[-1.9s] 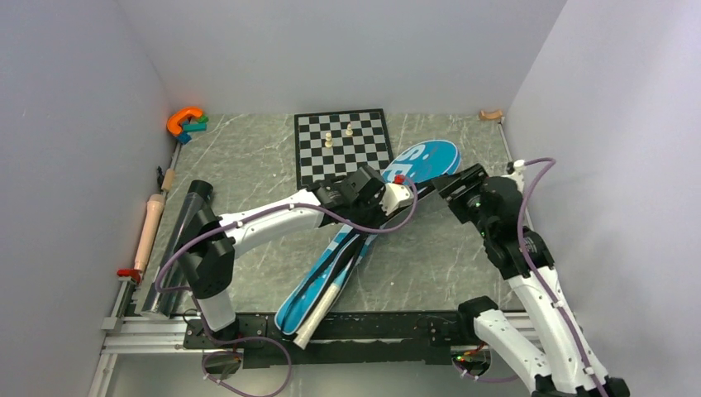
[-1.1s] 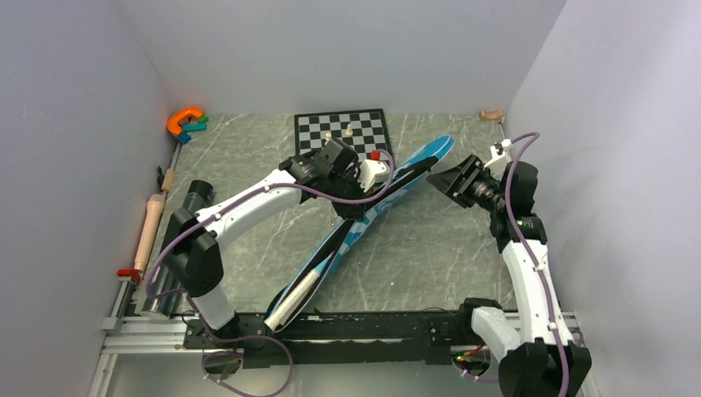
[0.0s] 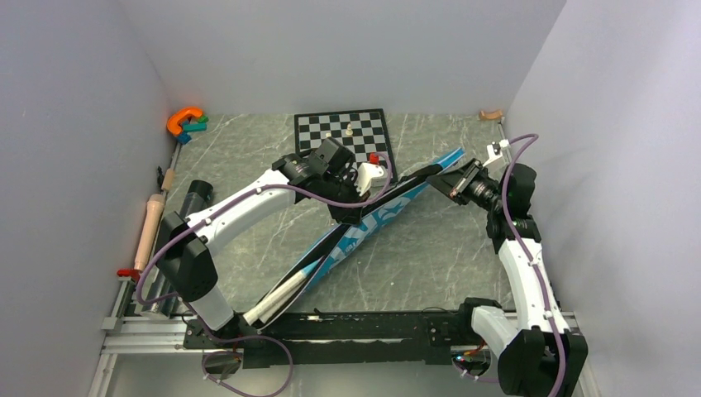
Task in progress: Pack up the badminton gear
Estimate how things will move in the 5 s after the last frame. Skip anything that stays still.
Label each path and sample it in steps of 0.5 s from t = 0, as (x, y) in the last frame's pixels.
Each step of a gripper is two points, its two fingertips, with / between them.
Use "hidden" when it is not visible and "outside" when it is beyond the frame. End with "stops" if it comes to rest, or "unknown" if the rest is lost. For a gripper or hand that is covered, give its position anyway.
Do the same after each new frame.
blue racket bag: (361, 227) (361, 227) (359, 229) (354, 233) (355, 235) (359, 236) (368, 227) (378, 219) (387, 212) stops
robot's left gripper: (360, 224)/(360, 224) (363, 223)/(363, 223) (358, 223)/(361, 230) (360, 198)/(368, 214) (380, 199)/(387, 211) (386, 218)/(386, 218) (400, 196)/(400, 196) (403, 190)/(403, 190) stops
robot's right gripper: (428, 178)/(428, 178) (394, 196)/(394, 196) (364, 219)/(364, 219) (363, 222)/(363, 222) (358, 226)/(358, 226) (354, 232)/(354, 232) (338, 243)/(338, 243) (336, 261)/(361, 255) (347, 239)/(377, 240) (351, 225)/(377, 227) (358, 217)/(375, 220)

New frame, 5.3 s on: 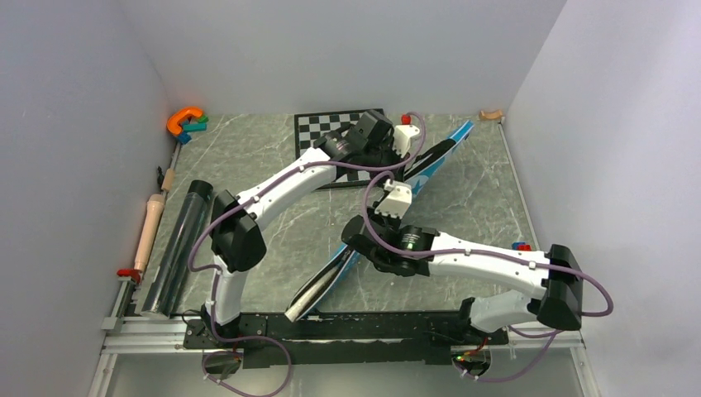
blue racket bag: (383, 214) (355, 212) (321, 219) (311, 236) (315, 241) (315, 252) (311, 262) (305, 259) (293, 238) (297, 223) (301, 220)
robot's left gripper: (403, 188)/(403, 188) (368, 167)/(368, 167) (301, 195)/(301, 195) (278, 209)/(295, 223) (260, 183)/(280, 213) (298, 229)/(291, 270) (312, 240)/(304, 270) (313, 257)/(313, 259) (305, 236)/(305, 237) (302, 211)/(303, 213) (300, 210)/(301, 212)
robot's right gripper: (370, 220)/(370, 220) (376, 211)/(377, 211) (327, 225)/(327, 225) (325, 242)/(325, 242) (331, 247)/(331, 247) (328, 255)/(328, 255) (321, 262)/(321, 262) (324, 266)/(327, 262) (405, 210)/(407, 209) (451, 206)/(451, 206) (430, 150)/(430, 150)

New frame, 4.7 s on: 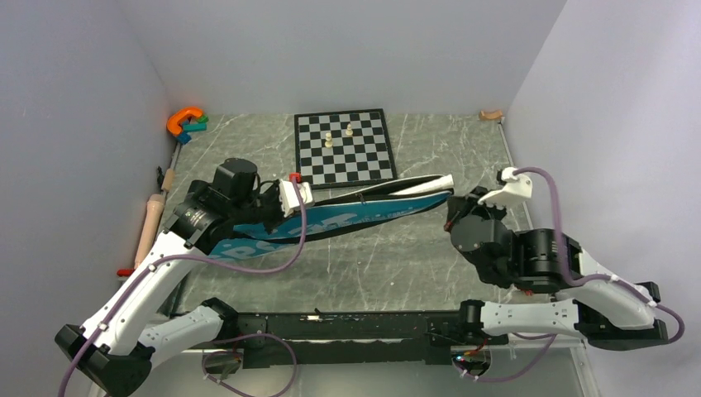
blue racket bag: (302, 220) (301, 220) (300, 220) (300, 221) (300, 223) (298, 223) (295, 223) (293, 223) (289, 225) (284, 230) (282, 233)
robot's right gripper: (451, 196)/(451, 196) (441, 149)/(441, 149) (459, 162)/(459, 162) (454, 169)/(454, 169) (436, 183)/(436, 183) (450, 162)/(463, 167) (397, 186)/(412, 189) (374, 196)/(384, 198) (354, 194)/(363, 197) (356, 192)/(359, 194) (359, 198)/(359, 198)

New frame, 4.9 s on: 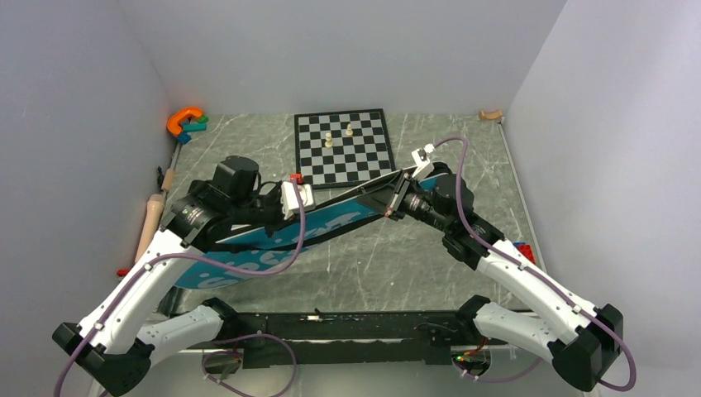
blue racket bag: (282, 234) (284, 233) (291, 230) (302, 229) (309, 230) (322, 235) (333, 240) (333, 242) (330, 237) (322, 258) (321, 260)
robot's left gripper: (306, 217)/(306, 218) (307, 219)/(307, 220) (308, 219)/(309, 220) (312, 219)/(312, 221) (314, 220)/(314, 221) (317, 226)/(317, 228) (344, 230)/(344, 231) (357, 236)/(357, 237) (357, 228)/(358, 229) (347, 246)/(347, 246) (355, 225)/(355, 226)
robot's right gripper: (358, 197)/(358, 197) (374, 201)/(374, 201) (412, 192)/(412, 192) (458, 191)/(458, 191) (477, 200)/(477, 200) (495, 181)/(517, 192) (451, 187)/(473, 196) (420, 202)/(438, 209) (407, 205)/(424, 212) (400, 208)/(417, 214) (399, 209)/(414, 214)

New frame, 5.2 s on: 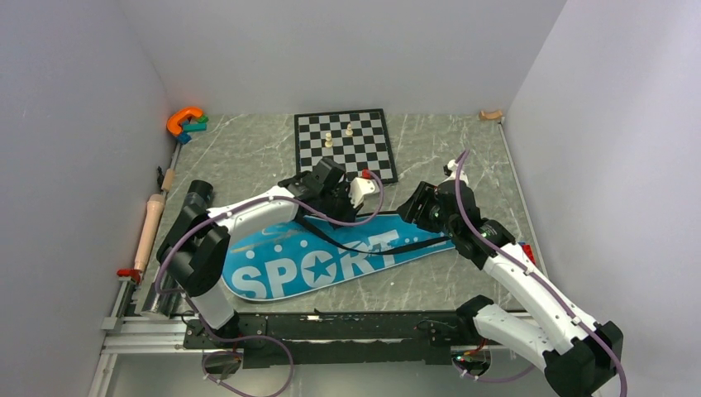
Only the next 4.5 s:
black shuttlecock tube: (179, 248) (179, 248) (179, 248) (179, 248) (183, 247) (206, 234) (264, 225) (317, 231) (335, 216) (337, 208)
robot's left gripper: (354, 224)/(354, 225) (327, 193)/(339, 220) (189, 196)/(222, 205) (161, 238)/(193, 242) (175, 252)/(194, 255) (178, 230)/(197, 237) (254, 226)/(264, 242) (322, 215)/(326, 232) (331, 207)/(334, 225) (325, 194)/(333, 222)
robot's right gripper: (399, 209)/(415, 214) (400, 210)/(419, 217) (398, 209)/(423, 217) (398, 208)/(423, 216) (400, 201)/(422, 207) (403, 190)/(423, 197) (409, 192)/(428, 198) (417, 196)/(437, 203) (417, 203)/(438, 211) (416, 204)/(441, 213)

